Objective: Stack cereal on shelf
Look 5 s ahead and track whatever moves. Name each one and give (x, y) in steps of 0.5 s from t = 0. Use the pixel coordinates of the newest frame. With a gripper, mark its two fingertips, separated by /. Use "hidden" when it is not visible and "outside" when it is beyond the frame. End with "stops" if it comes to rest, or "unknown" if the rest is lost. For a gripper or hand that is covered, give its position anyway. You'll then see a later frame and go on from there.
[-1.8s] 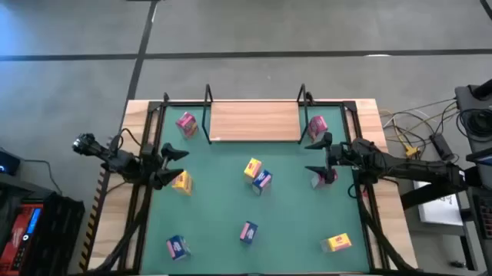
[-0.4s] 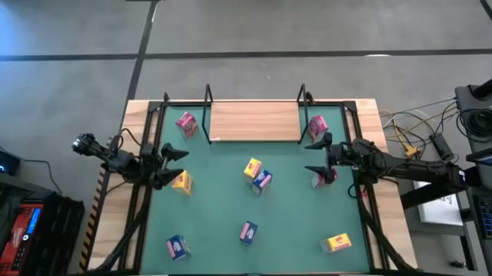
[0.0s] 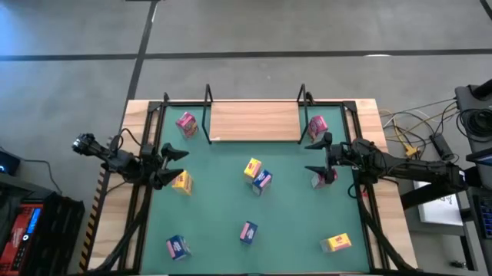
robot's right gripper: (303, 168)/(303, 150) (303, 168)/(303, 150) (303, 168)/(303, 150) (304, 168)/(303, 151) (303, 166)/(303, 150) (303, 151)/(309, 135) (305, 144)/(312, 128) (313, 141)/(321, 124) (311, 132)/(323, 121) (315, 133)/(330, 125) (312, 134)/(327, 125)

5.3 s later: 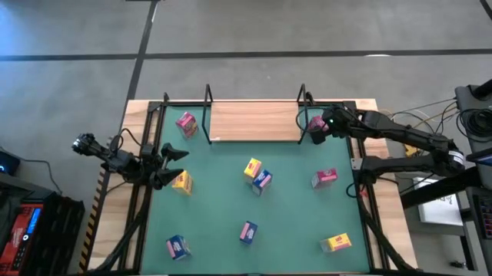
pink cereal box: (317, 128) (317, 128) (317, 128) (317, 128) (317, 128) (317, 128) (318, 128) (319, 129) (323, 136) (318, 143) (306, 144)
robot's right gripper: (313, 130)/(330, 123) (312, 129)/(330, 124) (310, 128)/(328, 123) (311, 126)/(328, 122) (311, 130)/(326, 123) (314, 129)/(330, 124) (319, 127)/(326, 125) (320, 136)/(327, 134) (319, 141)/(325, 139) (317, 150)/(323, 148) (311, 153)/(316, 150)

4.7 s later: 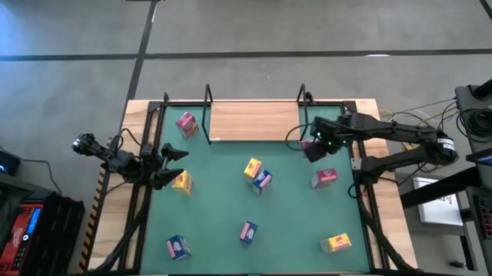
pink cereal box: (312, 146) (300, 142) (286, 139) (282, 134) (281, 131) (281, 129) stops
robot's right gripper: (314, 155)/(320, 152) (306, 151)/(311, 147) (294, 144)/(297, 138) (293, 138)/(295, 131) (291, 132)/(292, 125) (291, 130)/(291, 123) (290, 129)/(290, 122) (289, 128)/(288, 120) (291, 129)/(290, 120) (290, 127)/(288, 117) (289, 124)/(291, 114)

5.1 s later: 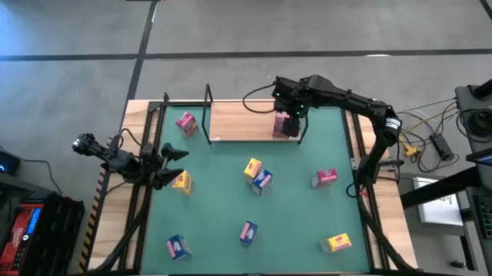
robot's right gripper: (288, 123)/(291, 114) (290, 120)/(300, 118) (283, 128)/(293, 126) (277, 125)/(286, 123) (277, 122)/(286, 120) (276, 118)/(286, 117) (273, 120)/(289, 121) (271, 117)/(288, 118) (278, 117)/(294, 120) (275, 120)/(292, 123) (273, 118)/(292, 122)

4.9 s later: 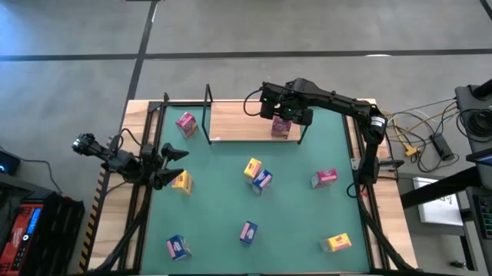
pink cereal box: (281, 126) (281, 126) (279, 126) (280, 123) (282, 112) (283, 103) (282, 100) stops
robot's right gripper: (273, 118)/(292, 122) (272, 120)/(290, 124) (270, 121)/(289, 123) (273, 119)/(287, 121) (276, 107)/(290, 110) (277, 99)/(291, 101) stops

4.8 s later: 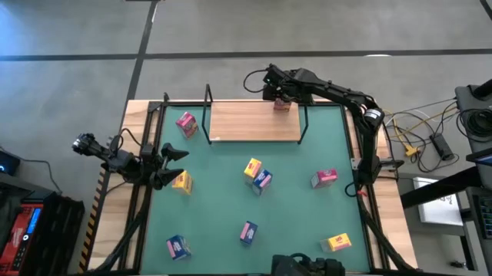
robot's right gripper: (276, 96)/(291, 98) (275, 97)/(292, 98) (274, 95)/(292, 97) (278, 102)/(296, 103) (274, 128)/(293, 126) (271, 167)/(285, 154) (262, 191)/(273, 175) (259, 195)/(270, 179) (260, 192)/(270, 175) (258, 185)/(269, 171) (256, 185)/(267, 171)

